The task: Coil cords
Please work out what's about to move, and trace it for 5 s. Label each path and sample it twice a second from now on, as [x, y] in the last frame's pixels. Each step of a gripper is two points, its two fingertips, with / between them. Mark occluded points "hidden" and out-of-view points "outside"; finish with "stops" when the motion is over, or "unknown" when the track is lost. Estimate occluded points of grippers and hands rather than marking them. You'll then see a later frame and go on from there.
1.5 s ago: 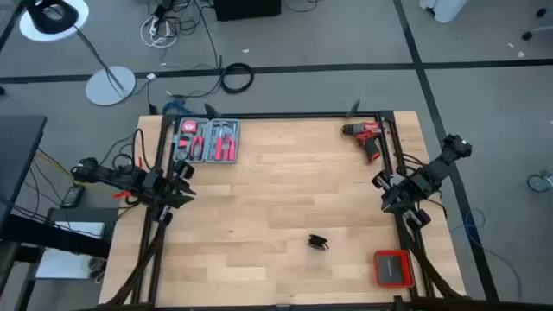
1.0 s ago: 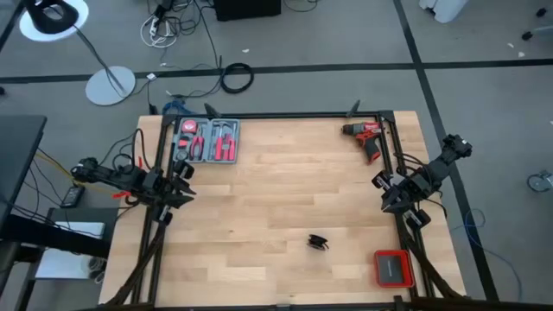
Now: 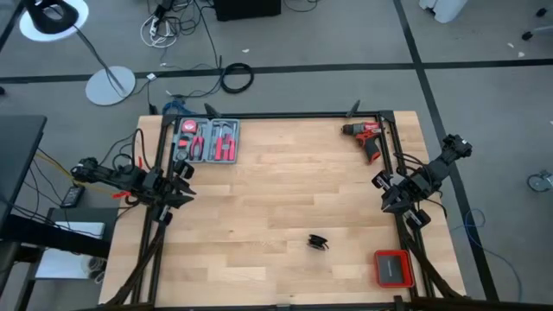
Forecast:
robot's left gripper: [195, 194]/[193, 199] [195, 194]/[193, 199] [195, 194]/[193, 199] [195, 194]/[193, 198] [196, 190]/[194, 194] [206, 184]/[205, 188] [216, 187]/[215, 190] [230, 191]/[230, 194] [256, 190]/[257, 194] [286, 195]/[286, 199] [299, 214]/[298, 218]
robot's right gripper: [382, 211]/[381, 209] [382, 211]/[381, 209] [382, 211]/[381, 209] [382, 211]/[381, 209] [382, 211]/[381, 209] [385, 204]/[383, 202] [375, 193]/[374, 192] [357, 186]/[357, 185] [343, 192]/[343, 191] [336, 198]/[336, 196] [334, 209]/[334, 208]

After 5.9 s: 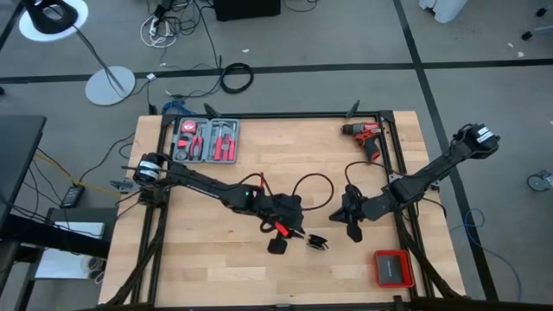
robot's left gripper: [304, 234]/[303, 238] [299, 247]/[297, 251] [306, 243]/[304, 247] [308, 239]/[307, 243] [312, 243]/[311, 247] [308, 242]/[307, 246] [310, 239]/[309, 242] [307, 249]/[307, 253] [309, 252]/[309, 256] [308, 250]/[308, 253] [303, 243]/[303, 247]
robot's right gripper: [330, 220]/[330, 218] [334, 238]/[334, 237] [333, 242]/[334, 241] [332, 241]/[333, 240] [336, 241]/[336, 240] [331, 237]/[331, 235] [333, 238]/[333, 237] [337, 248]/[337, 246] [334, 249]/[334, 248] [331, 249]/[331, 248] [330, 247]/[329, 245]

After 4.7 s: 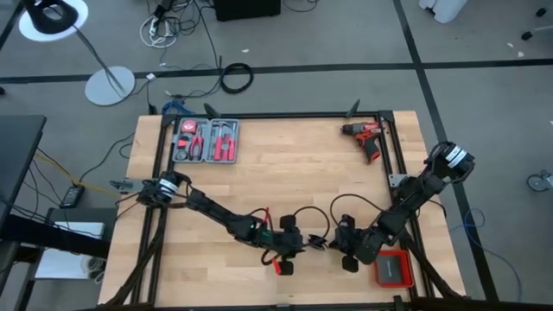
black cord spool: [317, 242] [317, 242] [316, 242] [316, 242] [315, 241] [314, 238] [313, 234] [313, 235] [314, 237] [314, 239] [301, 226]
black cord: [318, 243] [318, 243] [317, 243] [317, 243] [316, 242] [315, 239] [314, 235] [314, 236] [315, 237] [316, 239] [302, 226]
robot's left gripper: [305, 247]/[305, 250] [303, 241]/[303, 247] [307, 240]/[307, 247] [308, 238]/[308, 244] [309, 242]/[309, 244] [309, 244]/[309, 244] [306, 238]/[306, 238] [307, 239]/[307, 239] [309, 242]/[309, 242] [309, 244]/[309, 244] [296, 233]/[296, 233]
robot's right gripper: [330, 247]/[330, 246] [329, 245]/[329, 244] [325, 242]/[325, 241] [323, 242]/[323, 241] [323, 243]/[323, 242] [322, 242]/[322, 240] [332, 237]/[332, 236] [331, 239]/[332, 237] [331, 235]/[331, 233] [330, 224]/[331, 223] [332, 209]/[333, 208]

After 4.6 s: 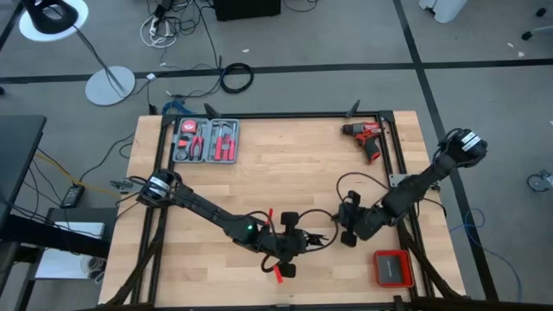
black cord spool: [314, 239] [297, 223] [284, 206] [281, 195] [283, 191] [284, 187] [284, 185] [284, 189] [281, 192] [278, 190] [278, 196]
black cord: [316, 239] [298, 223] [285, 207] [281, 195] [283, 191] [284, 187] [284, 185] [285, 189] [285, 189] [288, 187] [288, 198]
robot's left gripper: [306, 244]/[306, 244] [292, 228]/[292, 228] [276, 207]/[276, 207] [276, 202]/[276, 202] [280, 196]/[280, 196] [282, 193]/[282, 193] [283, 192]/[283, 192] [278, 196]/[278, 196] [275, 200]/[275, 200] [269, 193]/[269, 193] [272, 198]/[272, 198]
robot's right gripper: [332, 219]/[332, 218] [330, 209]/[330, 208] [307, 205]/[307, 203] [287, 200]/[287, 196] [280, 201]/[280, 194] [278, 197]/[279, 190] [276, 193]/[277, 188] [283, 199]/[283, 199] [292, 186]/[292, 186] [312, 196]/[312, 196] [309, 217]/[309, 213]

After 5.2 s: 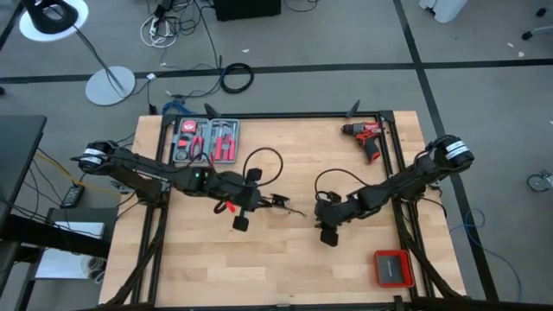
black cord spool: [279, 201] [279, 207] [280, 209] [282, 210] [282, 202] [284, 196] [284, 193] [285, 190] [285, 186] [285, 185] [284, 192]
black cord: [286, 206] [279, 213] [280, 214] [280, 215] [280, 209] [280, 203] [281, 201] [281, 199] [282, 196] stops
robot's left gripper: [272, 207]/[272, 207] [273, 214]/[273, 214] [271, 214]/[271, 214] [274, 217]/[274, 217] [277, 210]/[277, 210] [277, 207]/[277, 207] [278, 206]/[278, 206] [280, 199]/[280, 199] [280, 194]/[280, 194] [281, 191]/[281, 191] [278, 203]/[278, 203]
robot's right gripper: [316, 227]/[317, 221] [300, 217]/[301, 210] [297, 210]/[297, 203] [291, 198]/[291, 192] [285, 213]/[284, 206] [283, 214]/[282, 207] [283, 219]/[281, 212] [281, 217]/[280, 210] [280, 212]/[280, 205] [280, 206]/[280, 204] [285, 203]/[285, 203]

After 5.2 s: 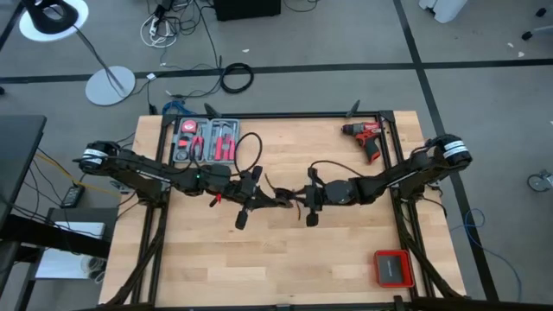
black cord spool: [283, 197] [275, 198] [271, 190] [281, 190] [284, 196] [283, 199] [283, 198] [283, 195] [283, 195] [282, 199] [275, 213]
black cord: [283, 195] [290, 187] [297, 190] [300, 198] [306, 204] stops
robot's left gripper: [277, 206]/[277, 206] [268, 205]/[268, 205] [262, 192]/[262, 192] [278, 198]/[278, 198] [278, 203]/[278, 203] [276, 206]/[276, 206] [276, 206]/[276, 206] [276, 202]/[276, 202] [276, 202]/[276, 202] [274, 207]/[274, 207] [266, 216]/[266, 216]
robot's right gripper: [288, 195]/[288, 195] [308, 189]/[308, 189] [321, 205]/[321, 205] [314, 201]/[314, 199] [318, 216]/[318, 211] [310, 204]/[310, 198] [296, 195]/[295, 187] [287, 193]/[287, 185] [283, 190]/[283, 182] [284, 190]/[284, 190] [279, 180]/[279, 180]

